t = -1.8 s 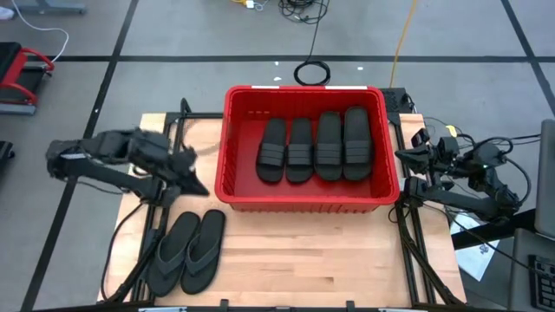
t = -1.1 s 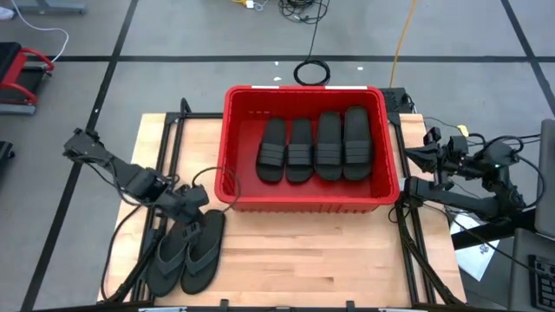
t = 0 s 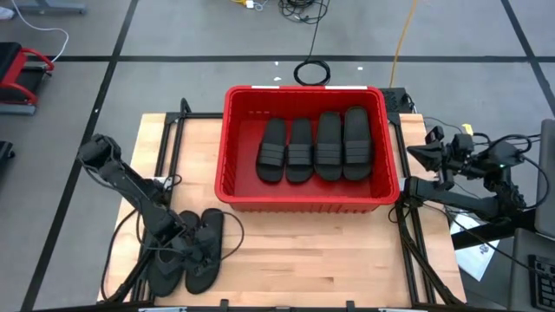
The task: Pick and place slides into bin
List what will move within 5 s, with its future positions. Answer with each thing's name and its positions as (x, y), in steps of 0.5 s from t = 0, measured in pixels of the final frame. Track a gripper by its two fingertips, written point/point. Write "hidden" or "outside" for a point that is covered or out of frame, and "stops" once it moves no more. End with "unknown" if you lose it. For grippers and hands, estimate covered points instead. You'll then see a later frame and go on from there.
black flip-flop: (205, 251) (205, 251) (205, 251) (205, 251) (205, 251) (206, 255) (213, 270) (217, 234) (220, 198) (237, 133) (266, 128)
robot's left gripper: (210, 256)/(215, 269) (211, 260)/(215, 274) (205, 244)/(210, 258) (206, 248)/(212, 261) (207, 251)/(213, 263) (212, 261)/(214, 267) (215, 282)/(215, 282) (215, 277)/(215, 277) (217, 206)/(217, 206) (241, 141)/(241, 141) (283, 125)/(283, 125)
robot's right gripper: (408, 148)/(408, 148) (409, 147)/(409, 147) (410, 147)/(410, 147) (408, 149)/(408, 149) (407, 149)/(407, 149) (406, 150)/(406, 150) (408, 145)/(408, 145) (410, 142)/(410, 142) (419, 136)/(419, 136) (418, 136)/(418, 136) (414, 134)/(414, 134)

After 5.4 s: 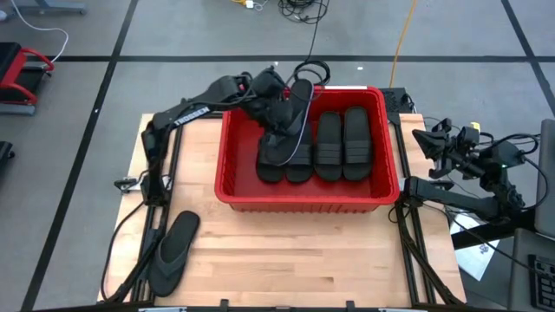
black flip-flop: (289, 124) (294, 135) (299, 140) (299, 143) stops
robot's left gripper: (288, 134)/(288, 134) (294, 142)/(294, 142) (305, 145)/(305, 145) (305, 150)/(305, 150) (300, 152)/(300, 152) (299, 149)/(299, 149) (301, 154)/(301, 154) (302, 154)/(302, 154) (303, 147)/(304, 153) (300, 134)/(302, 144) (242, 94)/(242, 111)

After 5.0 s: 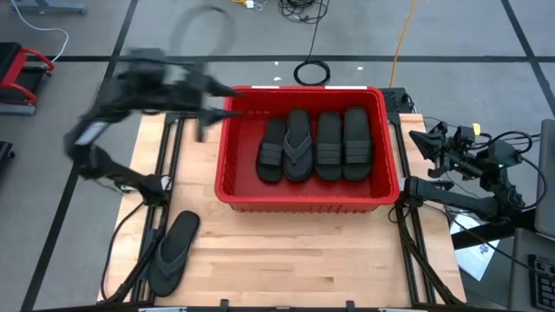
black flip-flop: (173, 254) (173, 254) (173, 254) (173, 254) (173, 254) (173, 254) (173, 254) (174, 259) (182, 265) (194, 268) (196, 200)
robot's left gripper: (242, 94)/(242, 111) (184, 132)/(184, 132) (190, 195)/(190, 195) (190, 225)/(190, 225) (177, 257)/(174, 261) (178, 256)/(177, 266) (180, 253)/(180, 264) (179, 261)/(179, 269) (179, 277)/(179, 278) (181, 277)/(181, 277) (188, 212)/(188, 213)

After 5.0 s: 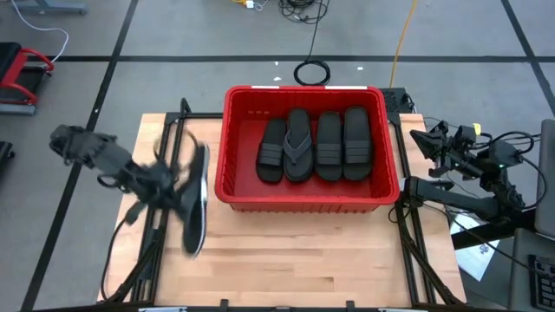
black flip-flop: (196, 200) (230, 155) (265, 110) (264, 146) (269, 144) stops
robot's left gripper: (188, 212)/(188, 213) (224, 134)/(224, 134) (265, 127)/(265, 127) (264, 148)/(264, 148) (268, 148)/(268, 148) (278, 146)/(278, 146) (280, 154)/(280, 154) (280, 152)/(280, 154) (278, 148)/(280, 153) (283, 131)/(284, 141) (279, 133)/(280, 138)

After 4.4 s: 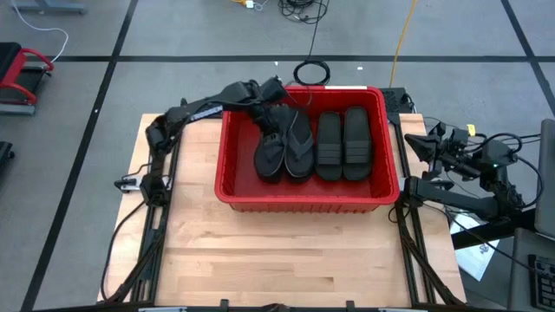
robot's left gripper: (282, 137)/(283, 145) (277, 131)/(278, 137) (276, 119)/(276, 119) (275, 146)/(275, 146) (230, 127)/(230, 127) (214, 139)/(214, 139) (217, 138)/(217, 138) (217, 136)/(217, 136) (219, 147)/(219, 147) (219, 149)/(219, 149) (224, 156)/(224, 156)
robot's right gripper: (405, 136)/(405, 136) (405, 136)/(405, 136) (420, 141)/(420, 141) (392, 152)/(392, 152) (399, 153)/(399, 153) (403, 157)/(403, 157) (380, 159)/(380, 159) (370, 165)/(370, 165) stops

